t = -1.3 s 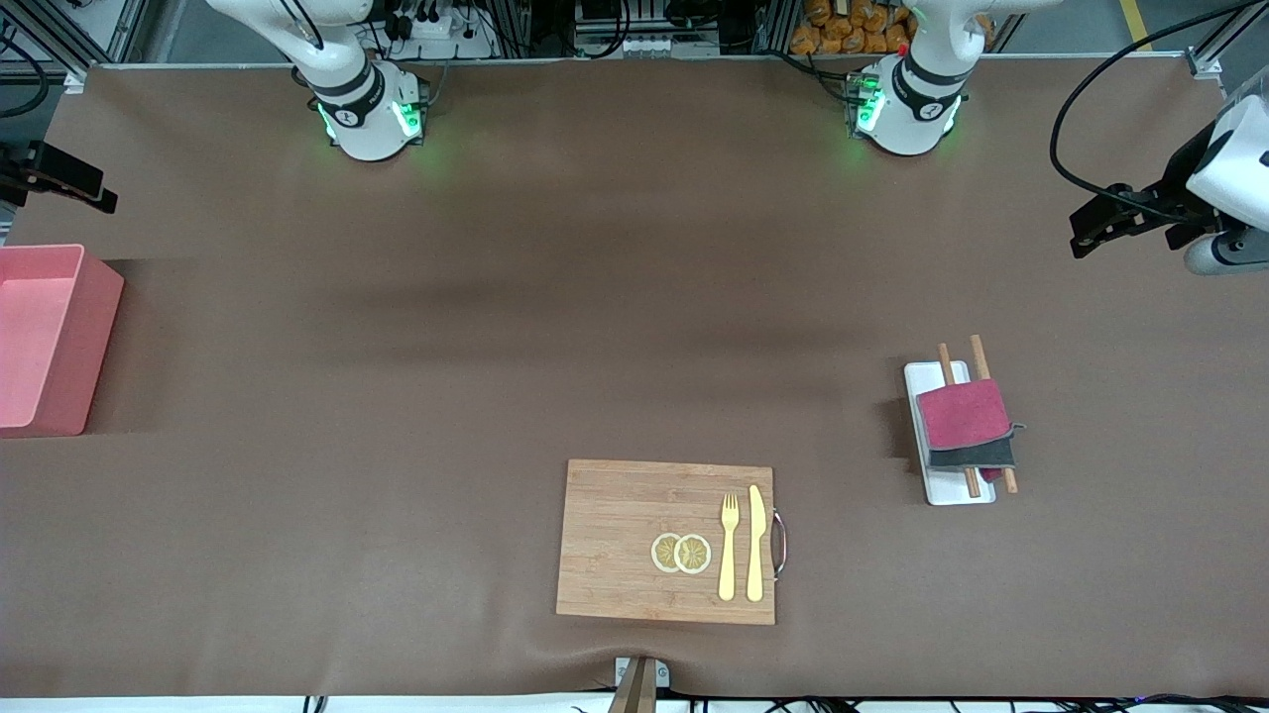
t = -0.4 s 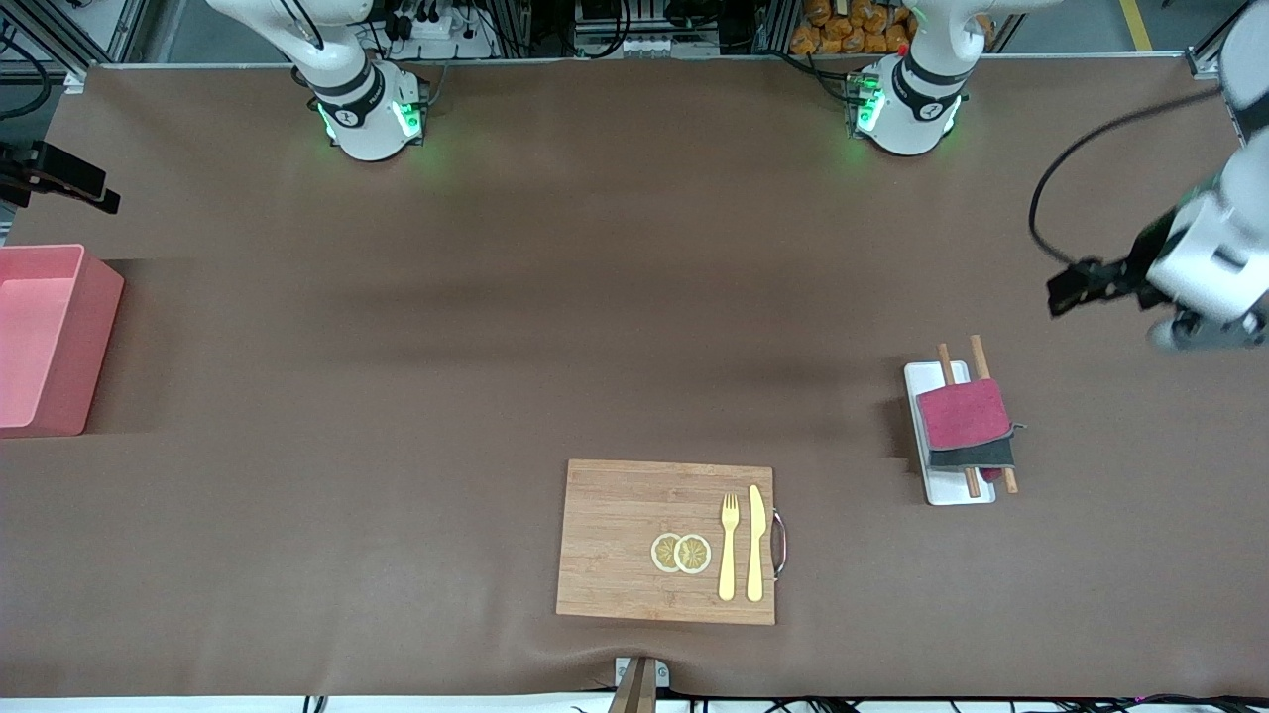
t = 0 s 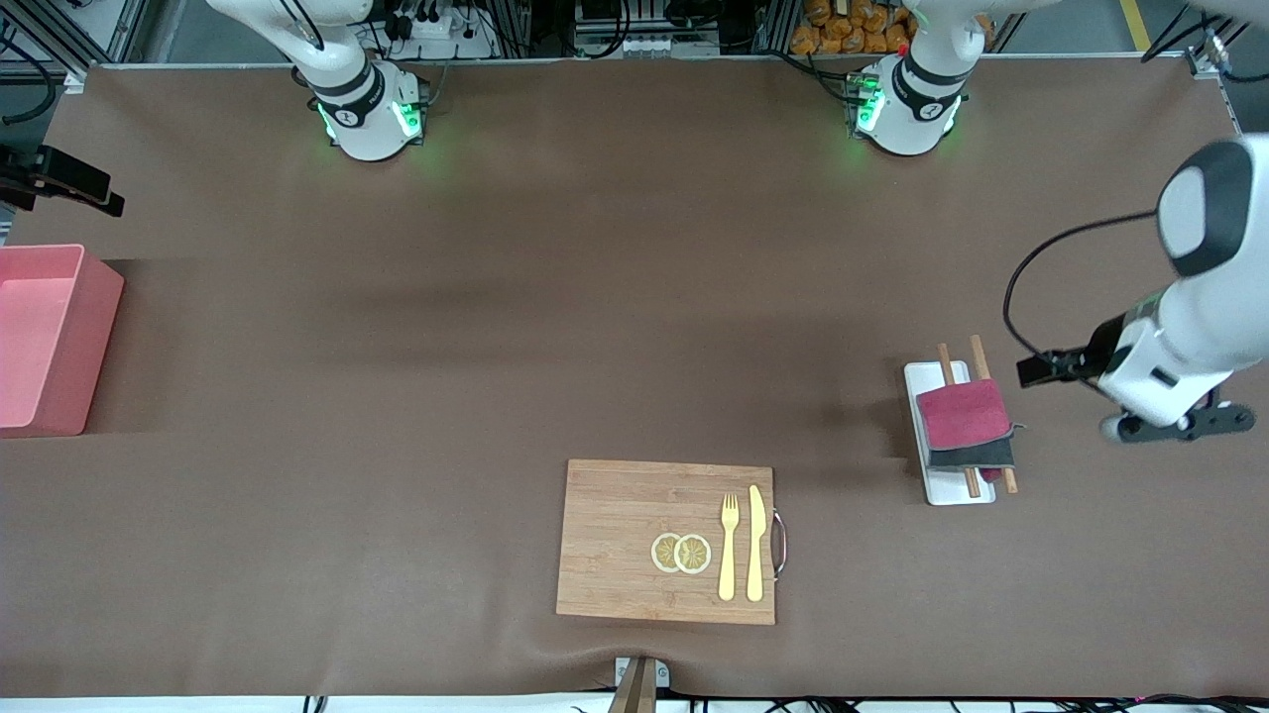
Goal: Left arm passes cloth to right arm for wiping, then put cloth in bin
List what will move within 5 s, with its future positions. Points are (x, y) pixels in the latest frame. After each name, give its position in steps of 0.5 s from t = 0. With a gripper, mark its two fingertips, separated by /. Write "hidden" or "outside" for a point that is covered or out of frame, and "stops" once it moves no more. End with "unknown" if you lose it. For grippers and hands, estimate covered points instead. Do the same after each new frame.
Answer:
pink and grey cloth: (966, 426) (966, 426) (966, 426) (966, 426) (966, 426) (966, 426) (968, 426) (971, 433) (898, 406) (767, 383) (635, 360)
robot's left gripper: (1025, 382)/(1095, 373) (981, 420)/(1043, 412) (973, 413)/(1029, 406) (976, 410)/(1016, 405) (984, 409)/(1009, 406) (986, 409)/(1004, 407) (995, 411)/(999, 411) (997, 419)/(999, 418) (922, 380)/(924, 380) (743, 329)/(745, 329) (595, 325)/(598, 325)
robot's right gripper: (36, 202)/(119, 208) (45, 207)/(127, 211) (68, 213)/(149, 213) (75, 219)/(155, 220) (84, 228)/(163, 229) (168, 292)/(236, 289) (291, 332)/(350, 328) (315, 327)/(371, 325) (353, 317)/(400, 333) (402, 340)/(439, 369) (489, 322)/(524, 366)

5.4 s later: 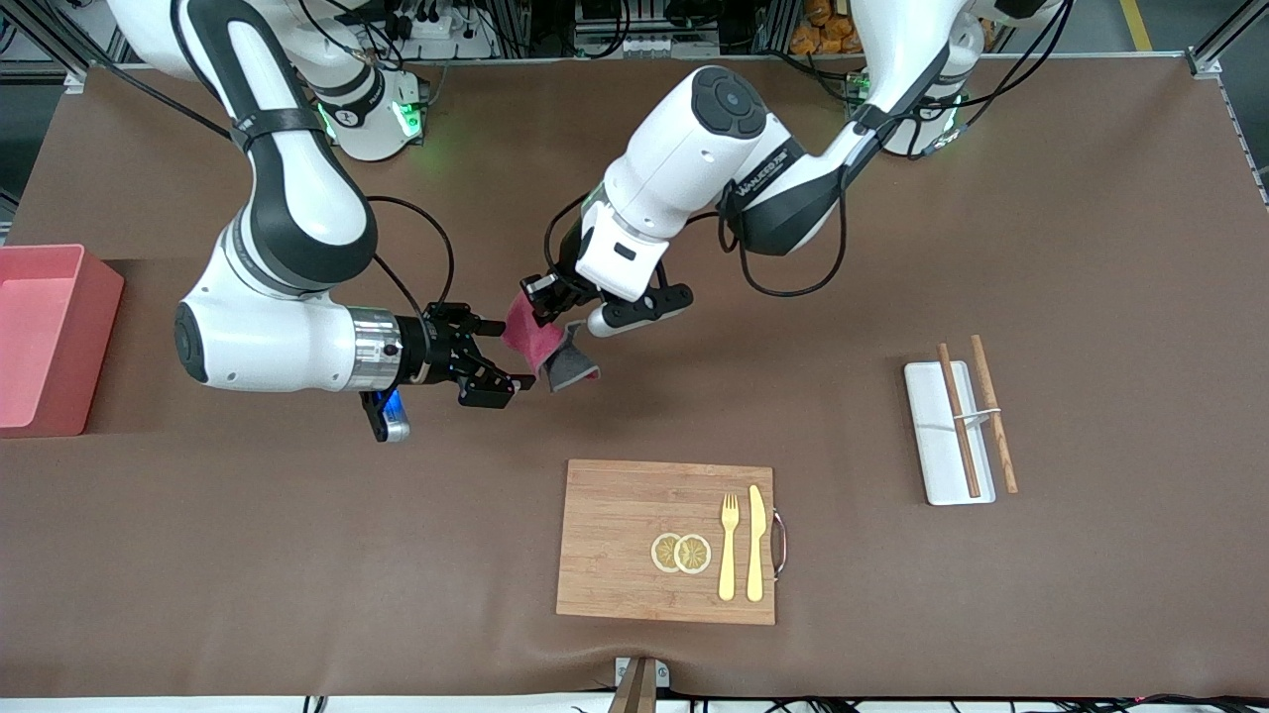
pink and grey cloth: (547, 345) (539, 342) (535, 341) (540, 350) (511, 358) (441, 386) (339, 384) (214, 357) (90, 331) (165, 347) (275, 371)
robot's left gripper: (537, 319)/(539, 318) (526, 321)/(528, 321) (523, 322)/(525, 322) (524, 325)/(526, 325) (536, 352)/(556, 343) (627, 349)/(686, 325) (819, 337)/(883, 310) (960, 313)/(1036, 296) (1001, 305)/(1081, 291) (1042, 291)/(1124, 281) (1046, 277)/(1128, 267)
robot's right gripper: (504, 331)/(532, 380) (486, 317)/(516, 366) (498, 319)/(521, 347) (512, 328)/(513, 329) (484, 337)/(485, 337) (401, 379)/(402, 379) (270, 387)/(270, 387) (138, 353)/(139, 353) (4, 300)/(5, 300) (90, 335)/(92, 335) (247, 369)/(248, 369)

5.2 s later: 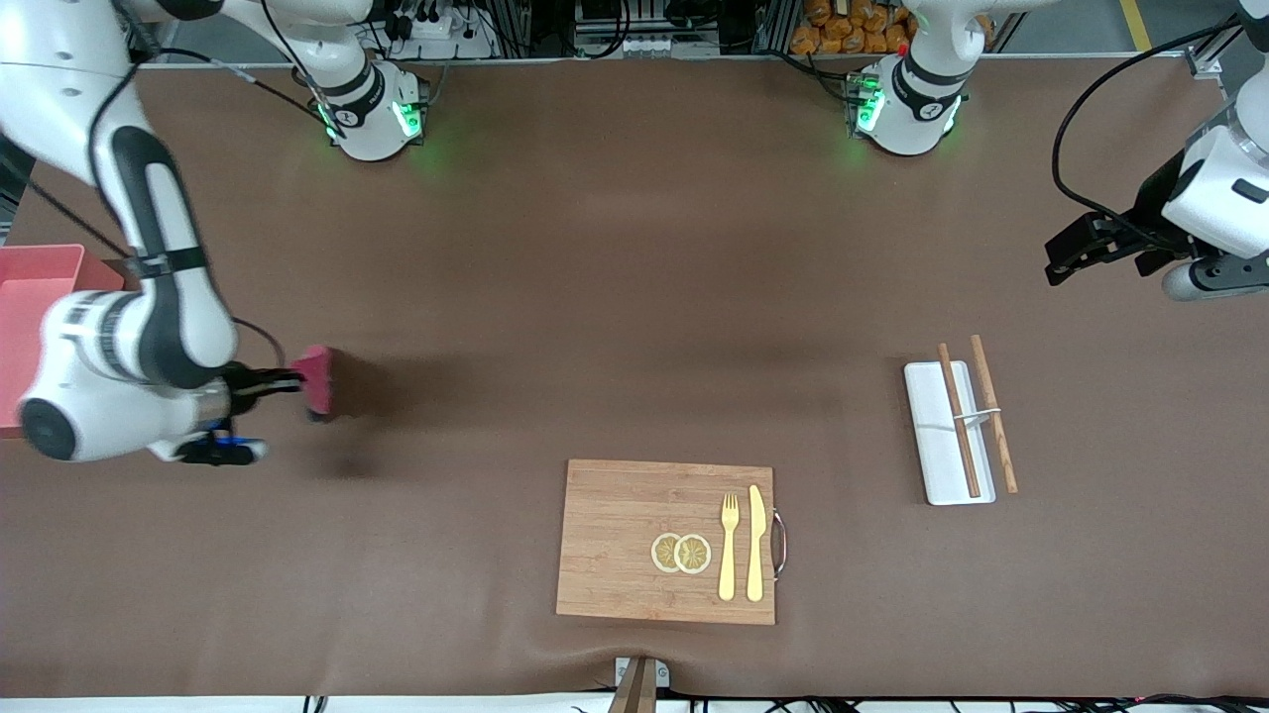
pink and grey cloth: (315, 380) (449, 359) (310, 326) (160, 292) (60, 288) (25, 297) (6, 318) (36, 339) stops
robot's right gripper: (308, 372)/(309, 372) (402, 345)/(403, 345) (276, 288)/(277, 288) (87, 259)/(88, 259) outside outside outside outside outside/(24, 324) (31, 298)/(113, 288) (76, 250)/(157, 252)

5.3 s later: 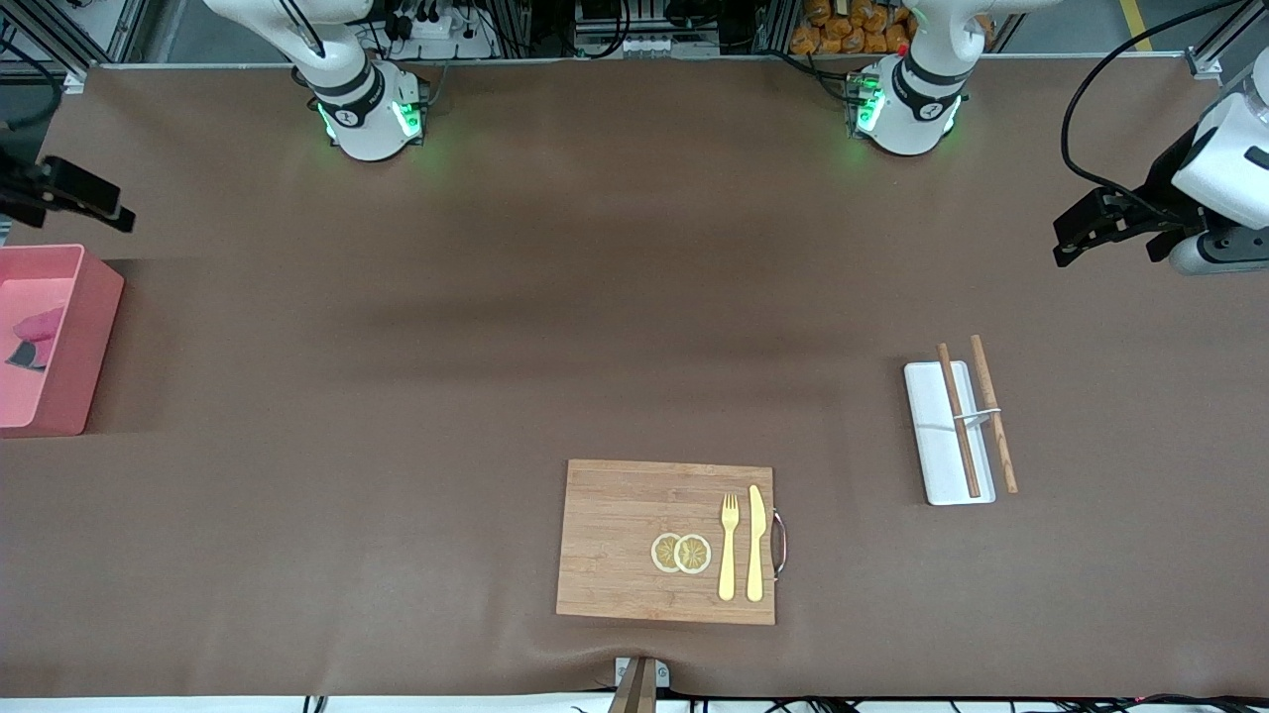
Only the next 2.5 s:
robot's right gripper: (44, 218)/(127, 222) (32, 204)/(114, 210) (33, 205)/(115, 210) (30, 205)/(112, 211) (31, 207)/(112, 213) (84, 270)/(157, 276)

